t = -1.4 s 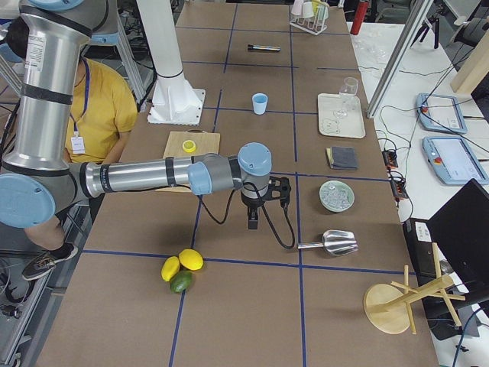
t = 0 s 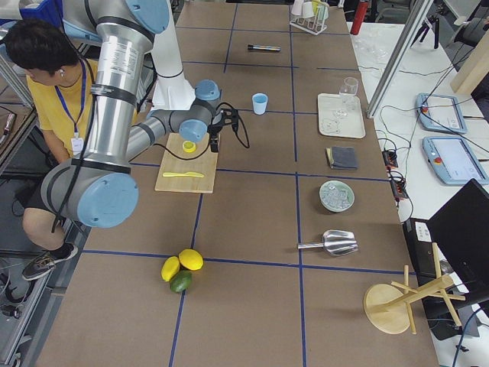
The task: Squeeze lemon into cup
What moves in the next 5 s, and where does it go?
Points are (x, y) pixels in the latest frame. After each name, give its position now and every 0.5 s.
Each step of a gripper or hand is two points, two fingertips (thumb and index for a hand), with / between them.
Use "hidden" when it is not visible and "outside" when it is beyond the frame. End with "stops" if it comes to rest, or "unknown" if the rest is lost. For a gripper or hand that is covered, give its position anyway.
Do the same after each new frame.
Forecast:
yellow lemon slice: (189, 144) (189, 144) (189, 144) (189, 144) (189, 144) (189, 144) (190, 143) (192, 141) (200, 135) (208, 128) (228, 110)
robot's right gripper: (214, 133)/(214, 150) (197, 130)/(197, 145) (192, 133)/(192, 147) (191, 137)/(191, 151) (190, 138)/(190, 152) (190, 140)/(190, 152) (190, 141)/(190, 150) (190, 138)/(190, 146) (196, 134)/(195, 140) (207, 125)/(206, 131) (227, 106)/(226, 112)

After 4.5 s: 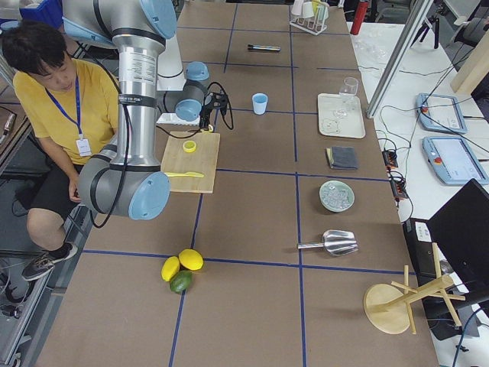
yellow lemon slice: (208, 128) (228, 110) (246, 97) (257, 92) (260, 93) hidden hidden hidden hidden hidden hidden
hand on the right: outside (83, 193)/(83, 198) (82, 193)/(83, 198) (83, 193)/(85, 198) (85, 194)/(87, 199) (87, 191)/(89, 195) (81, 145)/(77, 150) (74, 105)/(65, 110) (76, 139)/(71, 145) (78, 173)/(76, 180) (80, 192)/(80, 198)
robot's left gripper: outside outside outside outside outside outside outside (274, 11)/(270, 18) (273, 21)/(270, 29) (272, 34)/(271, 41) (269, 41)/(268, 48)
robot's right gripper: (207, 125)/(206, 131) (227, 107)/(226, 112) (251, 89)/(250, 95) (261, 87)/(259, 93) (262, 90)/(260, 97) (260, 87)/(257, 99) (258, 85)/(253, 100) (257, 96)/(252, 112) (257, 98)/(252, 114) (256, 101)/(251, 116) (256, 107)/(251, 124)

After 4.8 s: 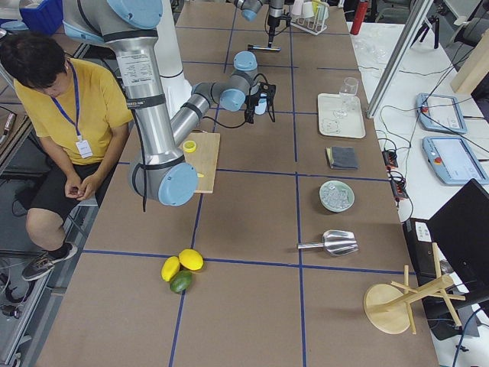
steel muddler with black tip: (264, 48) (265, 48) (266, 47) (268, 47) (271, 47) (273, 53) (274, 59) (273, 63) (271, 66) (270, 70) (270, 75)
robot's left gripper: (270, 38)/(269, 45) (268, 44)/(267, 50) (269, 48)/(268, 51) (273, 44)/(273, 46) (277, 48)/(275, 50) (279, 57)/(277, 58) (278, 61)/(276, 62) (279, 63)/(276, 64) (275, 69)/(271, 70) (273, 70)/(270, 72) (274, 75)/(271, 77)
robot's right gripper: (256, 105)/(251, 122) (255, 108)/(251, 124) (255, 108)/(251, 124) (255, 107)/(250, 124) (253, 108)/(249, 125) (254, 109)/(249, 126) (259, 115)/(253, 132) (261, 124)/(255, 142) (261, 131)/(255, 149) (258, 136)/(253, 155) (257, 138)/(252, 157)

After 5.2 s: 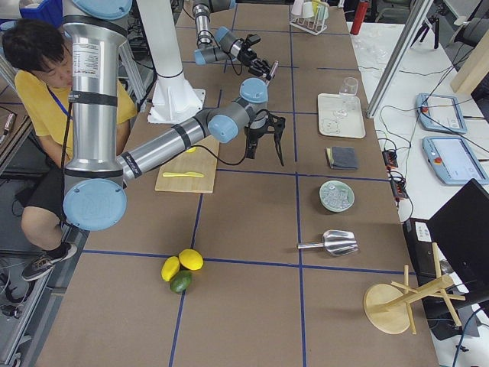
steel muddler with black tip: (270, 76) (269, 83) (267, 85) (266, 75) (264, 67) (264, 67) (265, 62) (268, 54) (267, 48) (262, 44) (261, 46)
robot's left gripper: (274, 77)/(271, 79) (272, 84)/(270, 87) (271, 87)/(268, 90) (270, 80)/(267, 82) (270, 67)/(266, 69) (270, 64)/(267, 67) (269, 68)/(266, 71) (272, 59)/(270, 61) (272, 47)/(271, 49) (266, 44)/(265, 47) (265, 46)/(265, 49)
robot's right gripper: (257, 138)/(252, 157) (257, 138)/(251, 157) (257, 137)/(251, 156) (256, 136)/(251, 155) (256, 135)/(250, 154) (255, 137)/(249, 156) (254, 140)/(249, 158) (255, 143)/(249, 162) (256, 153)/(251, 173) (255, 159)/(251, 179) (254, 159)/(250, 179)

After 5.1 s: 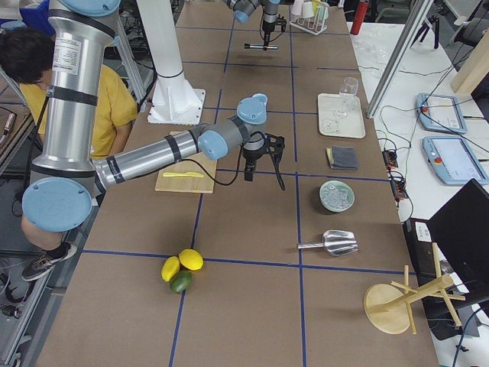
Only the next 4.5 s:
robot's left gripper: (265, 46)/(265, 49) (266, 49)/(265, 51) (266, 50)/(266, 52) (267, 47)/(266, 53) (278, 28)/(275, 35) outside/(280, 6) outside outside stops
robot's right gripper: (254, 159)/(250, 179) (254, 158)/(250, 179) (254, 158)/(250, 178) (254, 158)/(250, 178) (258, 164)/(254, 186) (261, 186)/(259, 210) (256, 204)/(255, 229) (253, 207)/(253, 232) stops

